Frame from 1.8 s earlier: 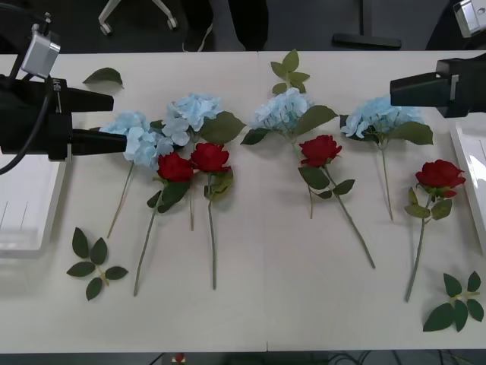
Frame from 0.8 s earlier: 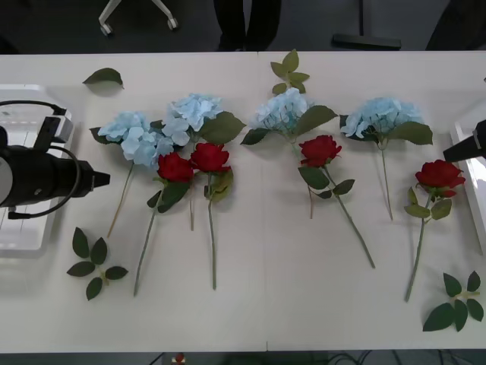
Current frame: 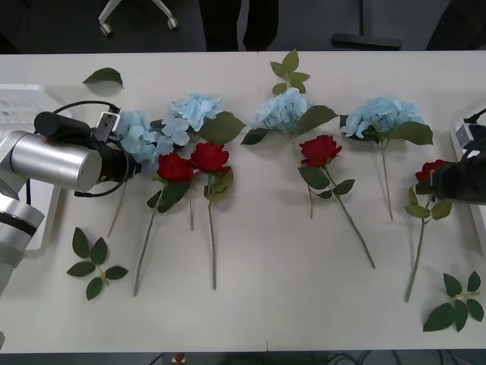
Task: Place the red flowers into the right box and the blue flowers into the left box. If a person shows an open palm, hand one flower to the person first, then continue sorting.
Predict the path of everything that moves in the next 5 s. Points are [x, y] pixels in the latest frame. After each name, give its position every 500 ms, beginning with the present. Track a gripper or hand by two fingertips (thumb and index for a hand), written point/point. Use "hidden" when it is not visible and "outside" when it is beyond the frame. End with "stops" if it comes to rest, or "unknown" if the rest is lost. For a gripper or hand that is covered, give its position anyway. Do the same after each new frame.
red rose: [431, 206] [431, 206] [431, 206] [429, 206] [436, 185] [442, 122] [383, 39] [317, 4] hidden hidden hidden
human hand: outside [195, 23]/[209, 51] [176, 21]/[219, 74] [173, 17]/[215, 72] [180, 16]/[222, 72] [187, 13]/[229, 71] [201, 12]/[234, 72] [271, 12]/[267, 69] [271, 13]/[269, 55] [272, 14]/[272, 40] [272, 15]/[274, 25]
robot's left gripper: [138, 167]/[102, 158] [131, 168]/[119, 165] [125, 167]/[125, 167] stops
robot's right gripper: [421, 189]/[467, 194] [406, 202]/[449, 209] [399, 206]/[439, 216] [411, 215]/[427, 219] [422, 213]/[423, 213] [438, 136]/[438, 136] [365, 37]/[365, 37] outside outside outside outside

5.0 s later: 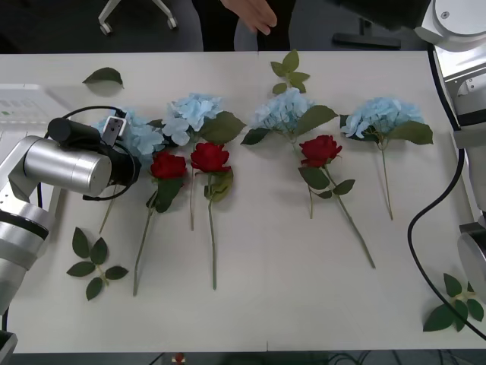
blue hydrangea: [128, 151] [87, 136] [46, 121] [2, 96] hidden hidden hidden [5, 151] hidden [5, 151] [5, 151]
blue hydrangea: [384, 135] [384, 135] [384, 135] [384, 135] [384, 135] [384, 135] [385, 136] [385, 136] [385, 136] [379, 114] [364, 57]
red rose: [159, 198] [159, 198] [159, 198] [159, 198] [159, 198] [159, 198] [159, 198] [159, 198] [159, 198] [157, 196] [151, 191]
robot's left gripper: [125, 166]/[125, 166] [125, 166]/[125, 166] [104, 149]/[104, 149] outside outside outside outside [100, 145]/[60, 141] [157, 202]/[122, 186] [166, 190]/[145, 181] [158, 183]/[157, 183]
robot's right gripper: outside outside [349, 73]/[386, 51] [366, 108]/[403, 84] [373, 130]/[409, 110] [381, 148]/[417, 129] [381, 154]/[418, 138] [376, 164]/[412, 149] [390, 160]/[396, 157] [391, 157]/[392, 157] [371, 119]/[372, 119]

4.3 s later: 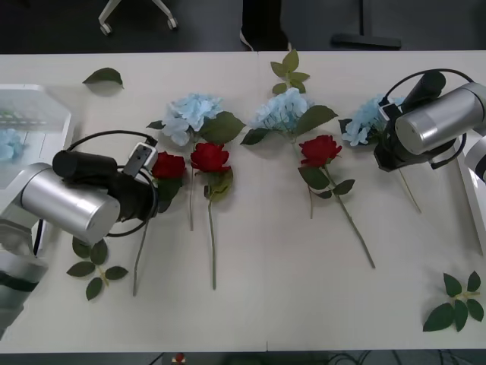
blue hydrangea: [385, 137] [370, 80] [355, 23] [311, 10] [292, 4] [302, 4] [291, 5] [269, 10] [248, 16] [237, 20] [243, 22]
red rose: [159, 198] [154, 193] [148, 188] [139, 177] [135, 179] [137, 193] stops
robot's left gripper: [165, 201]/[134, 186] [157, 183]/[155, 183] [150, 178]/[150, 178] [135, 162]/[135, 162] [126, 167]/[126, 167] [145, 182]/[124, 174] [183, 163]/[149, 147] [170, 147]/[151, 117] [255, 148]/[227, 117] [253, 129]/[240, 116] [246, 122]/[246, 122]
robot's right gripper: [393, 159]/[393, 159] [386, 142]/[387, 142] [352, 52]/[352, 52] [286, 11]/[286, 11] [293, 34]/[294, 34] [298, 31]/[298, 31] [287, 30]/[287, 30] [252, 39]/[252, 39] [218, 54]/[218, 54] stops

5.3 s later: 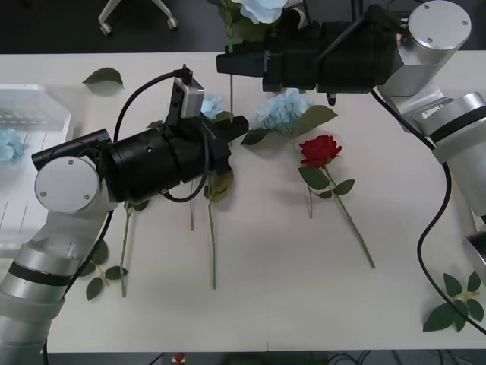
blue hydrangea: [246, 25] [160, 25] [51, 31] hidden hidden [6, 128] stops
robot's left gripper: [246, 122]/[245, 122] [179, 112]/[179, 112] [40, 129]/[39, 129] outside outside outside outside [110, 178]/[65, 176] [147, 181]/[108, 173] [155, 187]/[117, 178] [142, 200]/[117, 193]
robot's right gripper: [216, 59]/[223, 51] [234, 76]/[246, 58] [314, 100]/[335, 79] [365, 120]/[394, 91] [355, 153]/[386, 126] [354, 173]/[382, 144] [352, 188]/[380, 160] [334, 195]/[361, 168] [327, 206]/[353, 180] [329, 208]/[356, 181] [332, 206]/[352, 187]

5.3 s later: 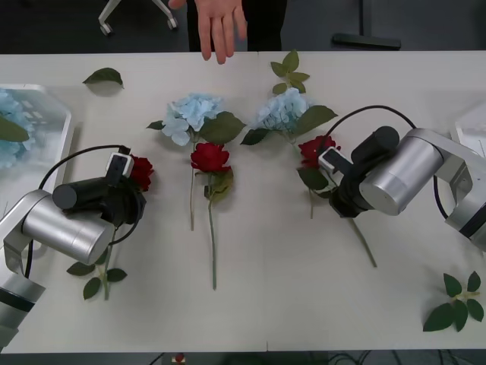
red rose: [330, 179] [328, 179] [320, 184] [318, 185] [317, 185] [317, 185] [317, 185] [317, 185] [317, 184] [318, 183] [323, 150]
human hand: [171, 6]/[207, 59] [160, 4]/[201, 59] [163, 3]/[204, 59] [165, 1]/[202, 55] [167, 0]/[200, 51] [167, 0]/[200, 51] [166, 0]/[200, 50] [163, 0]/[196, 50] [161, 0]/[193, 48] stops
robot's right gripper: [340, 201]/[349, 193] [344, 199]/[345, 198] [336, 203]/[353, 189] [334, 197]/[364, 174] [332, 212]/[365, 193] [316, 218]/[350, 202] [311, 220]/[346, 207] [312, 219]/[347, 207] [316, 215]/[334, 208] [328, 209]/[328, 209] [320, 190]/[321, 190]

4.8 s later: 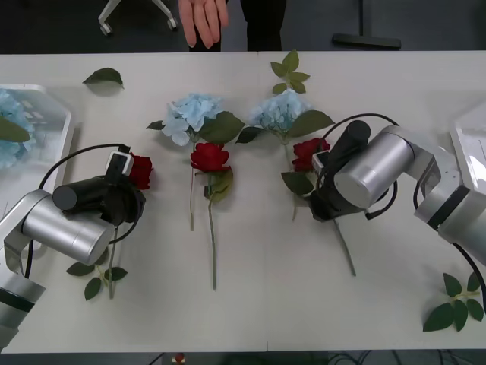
red rose: [126, 200] [126, 200] [126, 200] [126, 200] [126, 200] [126, 200] [126, 200] [126, 200] [123, 191] [125, 149] [156, 79]
red rose: [317, 182] [333, 102] [320, 37] [289, 5] hidden hidden hidden hidden hidden hidden hidden
human hand: [160, 0]/[191, 46] [158, 0]/[189, 46] [156, 0]/[188, 47] [188, 0]/[206, 47] [236, 21]/[235, 44] [232, 5]/[232, 38] [233, 0]/[232, 34] outside outside outside outside
robot's left gripper: [129, 195]/[129, 195] [129, 195]/[129, 195] [130, 194]/[129, 194] [130, 194]/[129, 194] [129, 194]/[129, 194] [129, 194]/[128, 194] [129, 194]/[128, 194] [129, 194]/[128, 194] [130, 193]/[129, 192] [133, 156]/[132, 155] [161, 65]/[160, 65]
robot's right gripper: [326, 209]/[326, 209] [336, 136]/[337, 136] [325, 60]/[325, 60] outside outside outside outside outside [234, 14]/outside [296, 91]/[328, 64] [310, 103]/[345, 78]

